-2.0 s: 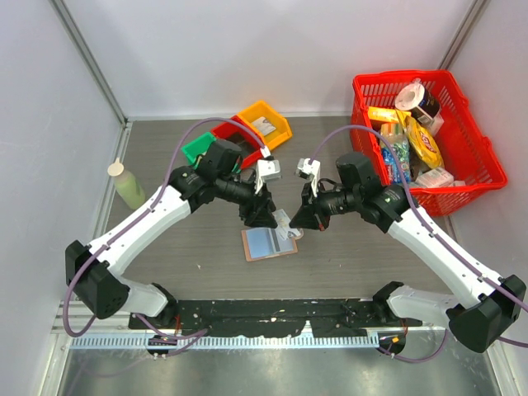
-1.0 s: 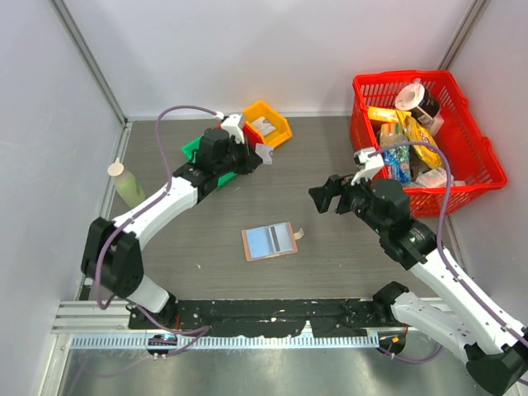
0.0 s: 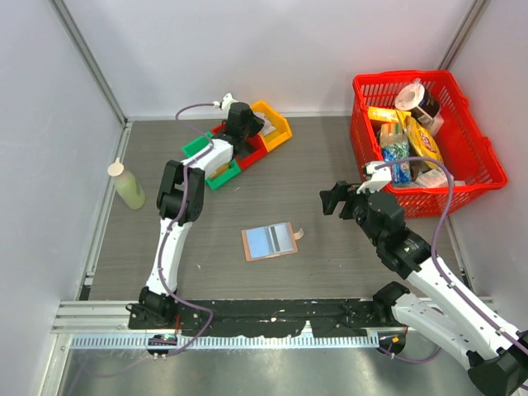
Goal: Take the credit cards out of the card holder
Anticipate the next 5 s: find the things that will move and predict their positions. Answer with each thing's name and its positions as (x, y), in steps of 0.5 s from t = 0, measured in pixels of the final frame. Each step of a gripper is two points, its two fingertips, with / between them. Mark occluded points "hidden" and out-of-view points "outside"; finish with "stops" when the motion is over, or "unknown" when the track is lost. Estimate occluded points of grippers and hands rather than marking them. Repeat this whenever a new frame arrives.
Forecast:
robot's left gripper: (263, 122)/(264, 121) (258, 127)/(269, 116) (249, 130)/(265, 120) (241, 198)/(255, 196) (252, 230)/(256, 230) (258, 242)/(260, 242) (260, 241)/(262, 241) (263, 241)/(264, 240) (262, 241)/(263, 241) (250, 244)/(253, 244) (250, 246)/(252, 246)
robot's right gripper: (322, 192)/(348, 191) (323, 192)/(349, 190) (313, 196)/(336, 193) (288, 213)/(304, 209) (282, 220)/(292, 217) (280, 227)/(287, 224) (280, 228)/(286, 225) (277, 228)/(282, 225) (275, 222)/(284, 217) (274, 226)/(282, 222) (276, 226)/(282, 222)

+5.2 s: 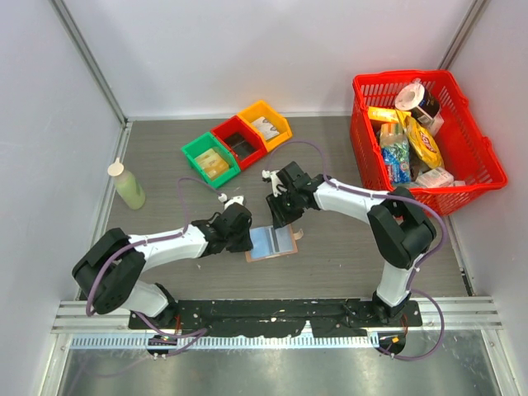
silver credit card: (280, 238) (281, 238) (283, 238) (283, 238) (283, 238) (283, 238) (283, 238) (283, 238) (278, 240) (271, 242) (263, 246)
robot's left gripper: (250, 246)/(252, 246) (252, 245)/(254, 245) (252, 245)/(254, 245) (252, 245)/(254, 245) (252, 245)/(254, 245) (252, 245)/(254, 245) (252, 245)/(254, 245) (252, 245)/(254, 245) (252, 245)/(254, 245) (250, 247)/(252, 247) (243, 237)/(246, 236)
robot's right gripper: (275, 227)/(281, 224) (278, 223)/(287, 218) (279, 224)/(287, 219) (279, 228)/(287, 223) (280, 227)/(288, 222) (279, 229)/(287, 223) (280, 228)/(289, 222) (279, 229)/(287, 223) (279, 227)/(284, 224) (263, 233)/(268, 230) (263, 235)/(271, 232)

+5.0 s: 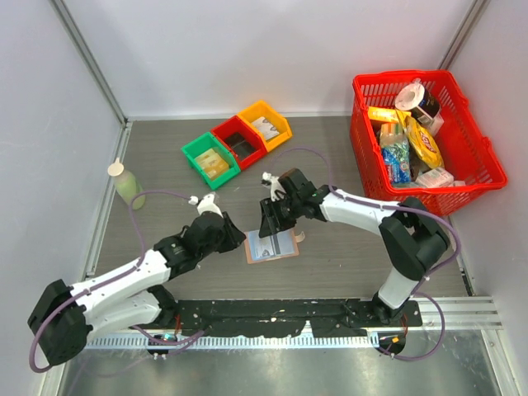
silver credit card: (263, 246) (263, 245) (263, 244) (264, 243) (265, 242) (266, 242) (266, 242) (267, 241) (269, 241) (277, 239) (288, 232)
robot's left gripper: (242, 236)/(245, 236) (254, 244)/(254, 244) (254, 247)/(254, 247) stops
robot's right gripper: (261, 235)/(270, 232) (268, 242)/(275, 242) (267, 242)/(272, 243) (269, 241)/(271, 241) (276, 239)/(277, 239) (269, 236)/(277, 236) (264, 237)/(271, 237) (263, 237)/(265, 238) (265, 240)/(267, 241) (273, 238)/(274, 238) (289, 235)/(290, 235)

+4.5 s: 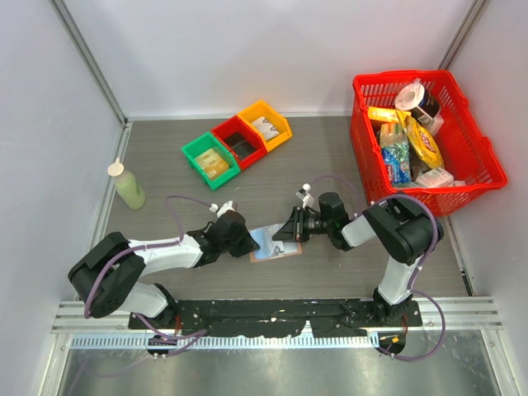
silver credit card: (277, 239) (289, 232) (302, 211) (300, 212) (295, 220) (287, 202) (270, 162) (268, 141) (266, 126) stops
robot's left gripper: (258, 246)/(258, 246) (258, 246)/(258, 246) (253, 208)/(277, 213) (274, 195)/(283, 224) (288, 211)/(288, 227) (286, 215)/(286, 215) (259, 151)/(259, 151) (259, 124)/(259, 124) (264, 123)/(265, 122) (252, 124)/(267, 112) (245, 137)/(263, 130)
robot's right gripper: (274, 237)/(274, 238) (291, 234)/(291, 234) (304, 210)/(304, 210) (301, 212)/(301, 212) (296, 218)/(296, 218) (295, 218)/(302, 204) (312, 199)/(336, 191) (317, 203)/(340, 201) (312, 207)/(334, 205) (311, 208)/(333, 206) (297, 215)/(314, 213)

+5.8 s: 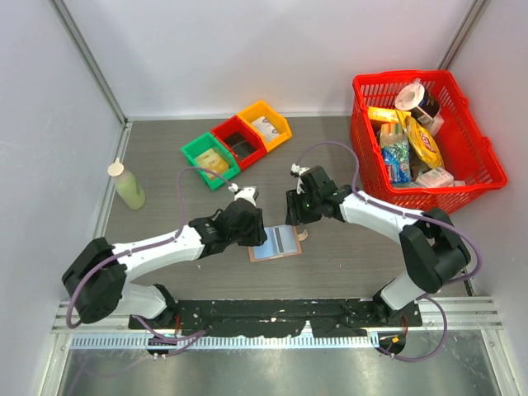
robot's left gripper: (258, 235)/(266, 236) (254, 248)/(260, 248) stops
robot's right gripper: (287, 223)/(298, 220) (283, 226)/(291, 223) (283, 228)/(289, 225) (282, 230)/(292, 225) (280, 228)/(289, 223) (282, 232)/(288, 228) (283, 231)/(291, 226) (283, 231)/(293, 226) (285, 233)/(292, 229) (281, 229)/(287, 226) (273, 230)/(277, 228)

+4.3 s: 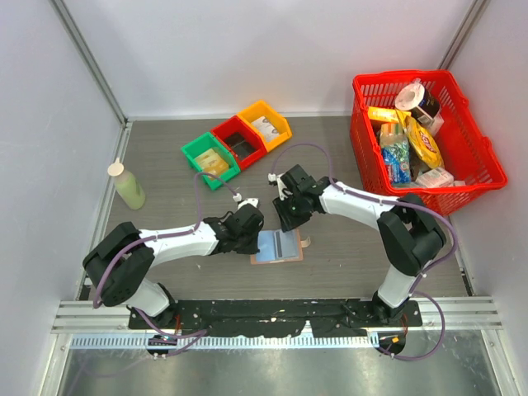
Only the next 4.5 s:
robot's left gripper: (257, 250)/(257, 250) (258, 249)/(258, 249) (258, 250)/(258, 250) (258, 244)/(259, 244) (260, 242)/(267, 241) (264, 241)/(273, 238) (276, 242)/(281, 240) (279, 242)/(284, 241) (275, 243)/(281, 241) (274, 243)/(280, 241)
robot's right gripper: (283, 231)/(290, 227) (275, 229)/(280, 227) (275, 233)/(279, 231) (272, 233)/(279, 231) (269, 233)/(275, 232) (273, 232)/(279, 231) (285, 227)/(292, 228) stops

